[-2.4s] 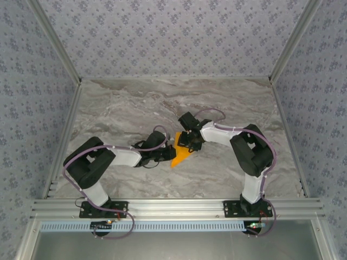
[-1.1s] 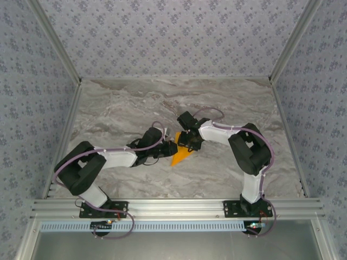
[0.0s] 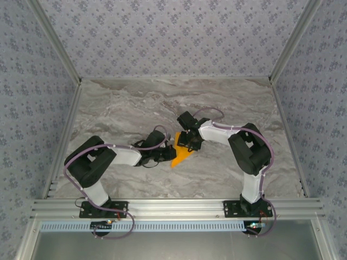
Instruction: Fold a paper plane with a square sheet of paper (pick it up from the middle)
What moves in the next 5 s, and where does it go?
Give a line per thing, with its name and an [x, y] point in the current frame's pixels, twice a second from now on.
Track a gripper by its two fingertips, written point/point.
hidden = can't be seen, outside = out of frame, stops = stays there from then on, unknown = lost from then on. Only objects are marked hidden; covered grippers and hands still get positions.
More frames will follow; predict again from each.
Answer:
robot's right gripper: [183, 147]/[192, 150] [183, 147]/[191, 150] [184, 142]/[190, 144] [182, 151]/[182, 151] [179, 151]/[179, 151] [188, 142]/[188, 142] [180, 147]/[181, 147] [184, 136]/[185, 136] [189, 127]/[189, 127] [180, 141]/[180, 141] [180, 141]/[180, 141]

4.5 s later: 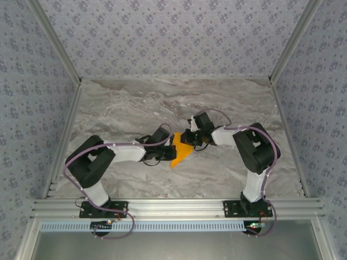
robot's left gripper: [174, 156]/[174, 156] [173, 154]/[175, 153] [175, 155]/[179, 155] [173, 159]/[176, 159] [172, 161]/[175, 160] [172, 161]/[174, 161] [170, 164]/[173, 163] [171, 162]/[174, 162] [171, 165]/[174, 164] [169, 166]/[172, 165] [169, 167]/[170, 166]
robot's right gripper: [180, 141]/[180, 141] [180, 141]/[180, 141] [179, 141]/[179, 141] [179, 141]/[179, 141] [177, 147]/[177, 147] [175, 150]/[175, 150] stops

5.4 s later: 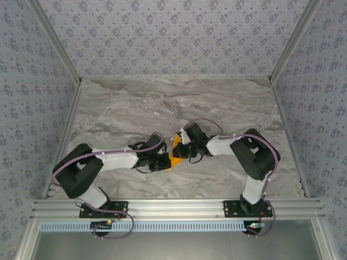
orange folded paper: [181, 149] [181, 150] [181, 150] [181, 150] [181, 150] [181, 150] [181, 150] [181, 150] [180, 150] [182, 147] [186, 144]
robot's right gripper: [172, 155]/[173, 155] [173, 155]/[173, 155] [172, 155]/[173, 155] [173, 155]/[173, 155] [173, 154]/[174, 154] [171, 158]/[171, 158] [171, 158]/[171, 158] [171, 158]/[172, 158] [170, 160]/[170, 160] [183, 141]/[183, 141] [188, 136]/[188, 136]

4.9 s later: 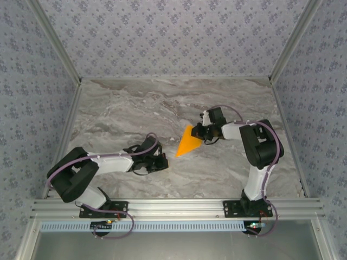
orange folded paper: [189, 141] [177, 157] [177, 157] [177, 157] [176, 157] [176, 157] [175, 155] [175, 144] [173, 128] [173, 128] [166, 129]
robot's left gripper: [167, 166]/[167, 166] [171, 158]/[173, 158] [172, 162]/[172, 162] [170, 161]/[175, 160] [160, 150]/[172, 146] [149, 151]/[165, 145] [146, 153]/[161, 146] [152, 151]/[163, 142] [164, 144]/[171, 133] [168, 136]/[170, 132] [166, 138]/[166, 138]
robot's right gripper: [190, 134]/[191, 134] [176, 151]/[176, 151] [181, 146]/[181, 146] [187, 135]/[191, 137] [180, 147]/[186, 150] [174, 150]/[178, 152] [169, 153]/[172, 155] [174, 137]/[174, 138] [172, 124]/[172, 125] [171, 125]/[171, 125] [172, 127]/[176, 131]

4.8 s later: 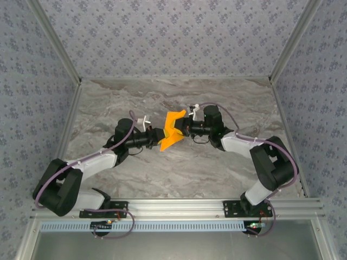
orange folded paper: [172, 129] [153, 128] [156, 136] [157, 139] [158, 141] [162, 143] [171, 145] [172, 145] [171, 144] stops
robot's left gripper: [168, 135]/[169, 135] [153, 134]/[153, 134] [148, 138]/[150, 138] [161, 142]/[176, 142] [125, 144]/[142, 135] [122, 149]/[137, 138] [124, 151]/[139, 140] [132, 153]/[145, 143] [139, 153]/[152, 143] [146, 155]/[159, 145] [151, 156]/[162, 147]
robot's right gripper: [170, 126]/[171, 127] [183, 127]/[194, 132] [200, 132]/[214, 137] [203, 135]/[217, 141] [158, 149]/[167, 148] [155, 153]/[161, 152] [173, 159]/[178, 156] [171, 149]/[179, 150] [172, 150]/[178, 150] [172, 151]/[177, 150] [173, 146]/[177, 146]

